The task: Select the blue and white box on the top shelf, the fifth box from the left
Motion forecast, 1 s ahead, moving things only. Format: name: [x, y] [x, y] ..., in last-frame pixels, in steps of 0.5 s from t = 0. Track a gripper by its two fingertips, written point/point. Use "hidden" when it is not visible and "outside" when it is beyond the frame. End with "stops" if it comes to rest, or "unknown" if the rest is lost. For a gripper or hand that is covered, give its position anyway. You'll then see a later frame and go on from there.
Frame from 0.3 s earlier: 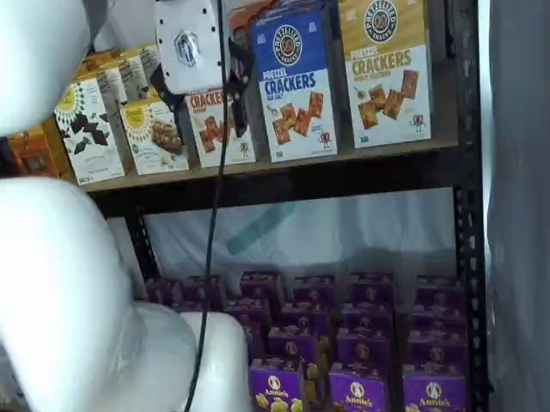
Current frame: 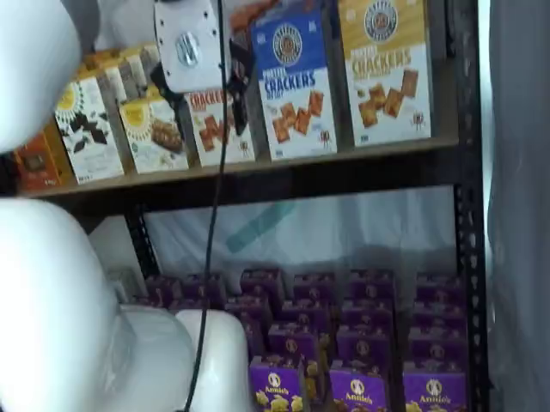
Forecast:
robot gripper: [187, 141]/[240, 134] [191, 143]/[244, 136] [201, 126]/[253, 118]

